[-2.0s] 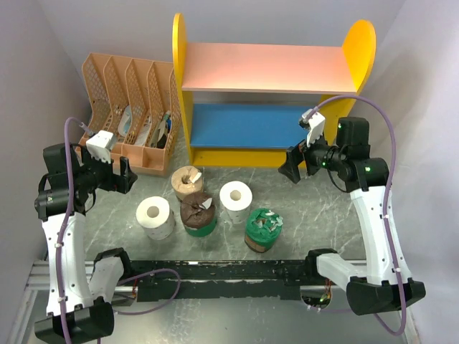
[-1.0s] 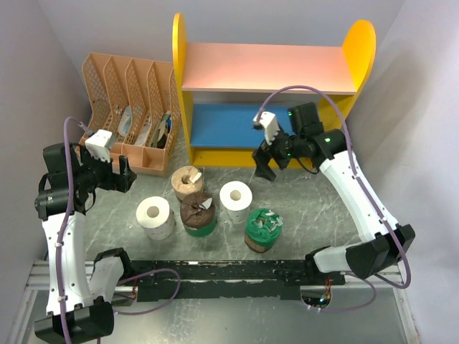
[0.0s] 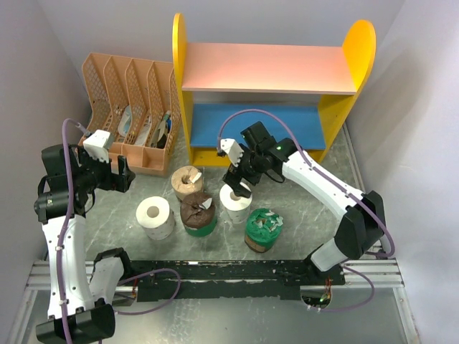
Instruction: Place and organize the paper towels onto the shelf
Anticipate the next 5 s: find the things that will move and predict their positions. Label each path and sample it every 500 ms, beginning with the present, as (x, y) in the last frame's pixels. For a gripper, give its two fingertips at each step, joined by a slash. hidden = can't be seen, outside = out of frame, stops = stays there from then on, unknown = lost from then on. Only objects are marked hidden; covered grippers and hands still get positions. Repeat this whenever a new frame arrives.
white paper towel roll: (236, 202) (236, 202) (236, 202) (235, 200) (239, 178) (252, 138) (257, 135) (265, 142) (263, 134) (263, 106) (277, 84)
robot's right gripper: (236, 195)/(245, 173) (235, 198)/(245, 176) (235, 196)/(241, 184) (236, 191)/(239, 185) (239, 168)/(242, 161) (255, 128)/(259, 120) (263, 125)/(268, 118) (270, 135)/(276, 129) (269, 131)/(274, 125) (270, 99)/(277, 92) (282, 89)/(289, 82)

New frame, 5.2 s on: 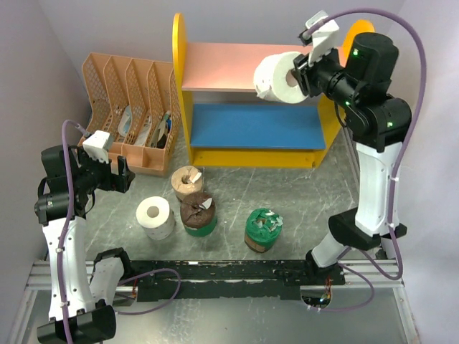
white paper towel roll: (282, 77) (288, 59) (286, 63) (285, 64) (284, 64) (280, 117) (278, 159) (283, 142) (293, 137) (306, 138) (316, 134)
robot's right gripper: (294, 70)/(303, 63) (304, 43)/(315, 37) (297, 58)/(307, 52) (297, 57)/(306, 52) (296, 55)/(306, 50) (289, 116)/(296, 107) (282, 154)/(287, 147) (292, 137)/(301, 135) (306, 136)/(313, 140) (322, 139)/(328, 144) (326, 136)/(333, 141)

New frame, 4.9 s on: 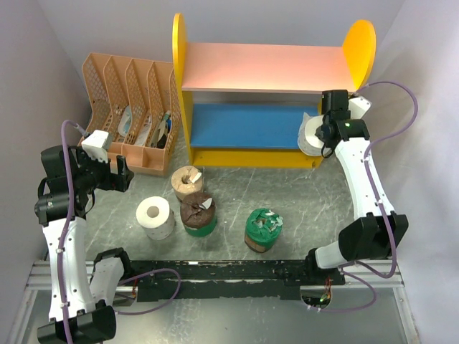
white paper towel roll: (317, 135) (314, 131) (314, 128) (314, 129) (313, 131) (313, 131) (313, 131) (313, 130) (313, 128) (312, 126) (311, 125)
robot's right gripper: (328, 136)/(334, 141) (323, 130)/(329, 135) (324, 129)/(330, 134) (319, 124)/(331, 133) (319, 120)/(332, 130) (320, 102)/(343, 113) (309, 161)/(338, 152) (294, 170)/(318, 159) (292, 156)/(316, 145) (290, 149)/(314, 138) (286, 172)/(303, 150)

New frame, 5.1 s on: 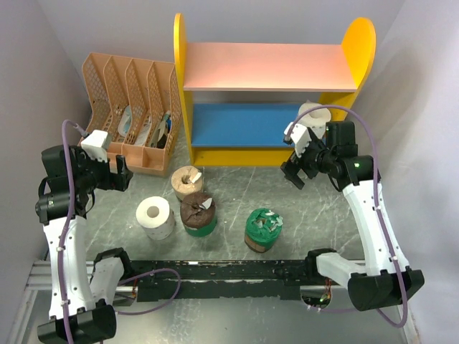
white paper towel roll: (156, 218) (156, 218) (156, 218) (156, 218) (156, 218) (156, 215) (155, 216) (155, 218) (154, 218) (153, 214) (152, 201)
robot's left gripper: (107, 167)/(132, 173) (103, 168)/(128, 172) (104, 168)/(129, 173) (127, 183)/(142, 200) (137, 198)/(150, 216) (134, 194)/(150, 210) (133, 184)/(150, 199) (134, 189)/(150, 203) (134, 198)/(149, 212) (138, 203)/(145, 210) (145, 190)/(146, 190)
robot's right gripper: (285, 176)/(301, 153) (244, 174)/(252, 145) (194, 187)/(192, 154) (234, 167)/(240, 137) (271, 167)/(285, 140) (272, 168)/(286, 141) (271, 170)/(284, 143) (272, 170)/(285, 144) (272, 170)/(285, 144) (271, 170)/(284, 144) (275, 170)/(288, 144)

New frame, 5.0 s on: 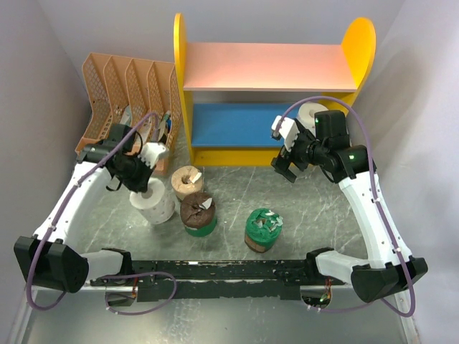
white paper towel roll: (152, 201) (164, 161) (162, 137) (173, 136) (205, 143) (211, 137) (218, 133) (220, 128) (221, 128) (222, 127) (224, 126)
robot's left gripper: (145, 189)/(146, 189) (152, 151)/(153, 151) (146, 133)/(147, 133) (157, 136)/(158, 136) (191, 140)/(192, 140) (202, 131)/(203, 131) (209, 131)/(210, 131) (212, 126)/(213, 126) (213, 125)/(214, 125) (215, 125)/(216, 125) (214, 124)/(219, 124)
robot's right gripper: (275, 170)/(288, 144) (288, 170)/(304, 146) (293, 165)/(311, 143) (297, 165)/(317, 144) (305, 164)/(327, 146) stops

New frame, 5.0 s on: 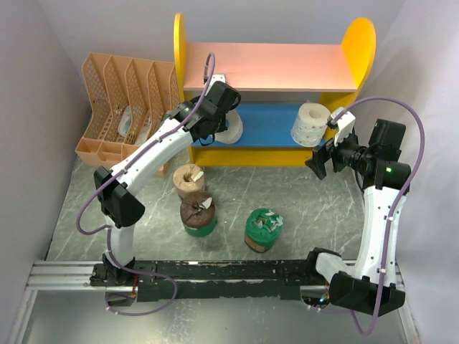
robot's left gripper: (214, 124)/(219, 124) (212, 123)/(225, 123) (211, 117)/(227, 118) (208, 115)/(222, 116) (203, 120)/(221, 129) (204, 140)/(219, 150) (214, 139)/(228, 148) (211, 128)/(227, 136) (217, 97)/(238, 109) (212, 71)/(229, 95) (179, 118)/(187, 142)
robot's right gripper: (306, 162)/(328, 144) (306, 162)/(327, 144) (305, 163)/(326, 145) (305, 165)/(325, 147) (304, 165)/(324, 146) (302, 165)/(322, 147) (302, 169)/(321, 150) (301, 174)/(320, 155) (306, 161)/(325, 139) (309, 136)/(331, 111) (279, 180)/(290, 157)

